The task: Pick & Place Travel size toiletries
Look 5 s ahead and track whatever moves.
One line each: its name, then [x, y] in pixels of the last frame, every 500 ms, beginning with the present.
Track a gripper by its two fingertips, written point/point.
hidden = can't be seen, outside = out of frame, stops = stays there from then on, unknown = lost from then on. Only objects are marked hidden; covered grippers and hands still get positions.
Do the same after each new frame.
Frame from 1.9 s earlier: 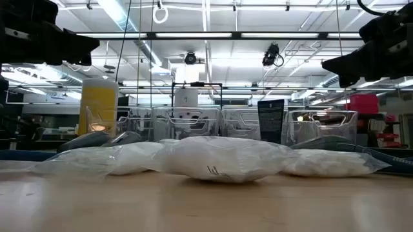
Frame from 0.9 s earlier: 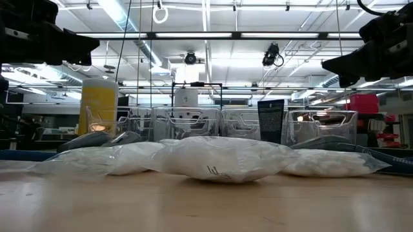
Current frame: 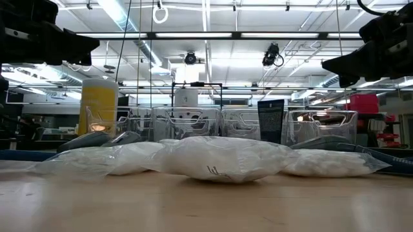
robot's right gripper: [323, 66]/[323, 66] [323, 66]/[323, 66] [323, 66]/[323, 67] [323, 66]/[323, 66] [320, 70]/[320, 70] [320, 68]/[319, 68] [324, 54]/[324, 54] [326, 29]/[326, 30] [320, 0]/[320, 1] outside outside

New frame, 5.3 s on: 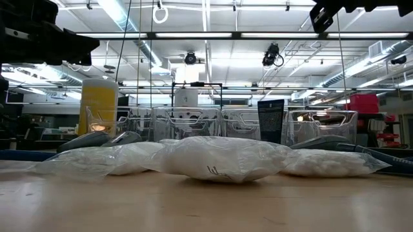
robot's right gripper: outside outside outside outside [305, 11]/[304, 11] [334, 56]/[334, 56] [361, 59]/[360, 60] [382, 70]/[382, 71] [400, 113]/[399, 113] [412, 125]/[399, 127] outside/[403, 147]

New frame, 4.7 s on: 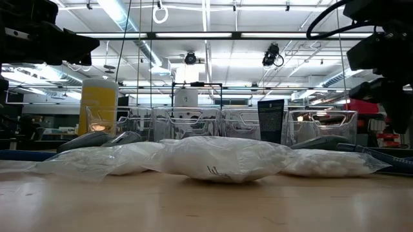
dark disposable razor: hidden hidden hidden hidden hidden [396, 155] [391, 128] [386, 102] [381, 75] [353, 69] [324, 73]
robot's right gripper: outside/[400, 134] outside/[395, 153] outside/[404, 165] outside/[410, 166] outside outside outside [411, 126]/[403, 127] [389, 83]/[382, 86] [349, 75]/[345, 77] [321, 77]/[320, 78]

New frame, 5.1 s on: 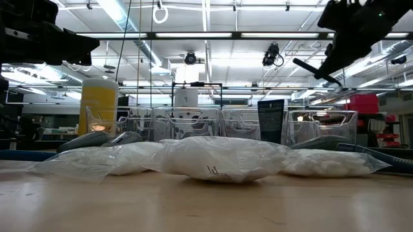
dark disposable razor: [319, 73] [309, 77] [309, 53] [314, 61] [314, 81] [315, 101] [316, 121] hidden hidden hidden hidden
robot's right gripper: [315, 77]/[315, 78] [306, 78]/[307, 79] [305, 52]/[306, 53] [309, 63]/[311, 64] [307, 87]/[309, 87] [307, 110]/[309, 110] [309, 118]/[310, 118] [308, 118]/[311, 118] [307, 117]/[311, 117] [306, 104]/[308, 104] [301, 95]/[302, 96]

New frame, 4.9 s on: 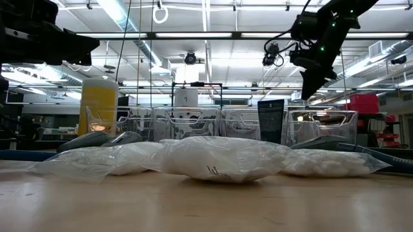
robot's right gripper: [303, 98]/[304, 98] [298, 83]/[298, 83] [301, 75]/[301, 75] [312, 66]/[312, 67] [323, 68]/[322, 68] [335, 66]/[333, 66] [352, 67]/[351, 68] [374, 103]/[373, 104] [365, 117]/[363, 119] [355, 131]/[353, 135] [347, 145]/[345, 147]

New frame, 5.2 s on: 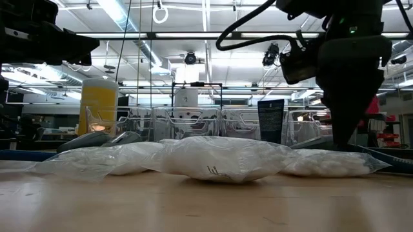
dark blue toiletry tube: [379, 160] [379, 160] [379, 160] [379, 160] [380, 158] [378, 151] [365, 128] [338, 90] [303, 75] [278, 70] [268, 72]
robot's right gripper: [338, 145]/[338, 147] [333, 153]/[335, 153] [336, 160]/[337, 159] [337, 160]/[337, 159] [339, 160]/[339, 159] [335, 146]/[336, 147] [320, 122]/[321, 127] [291, 76]/[294, 85] [271, 65]/[276, 73] [258, 58]/[263, 65] [255, 62]/[261, 68]

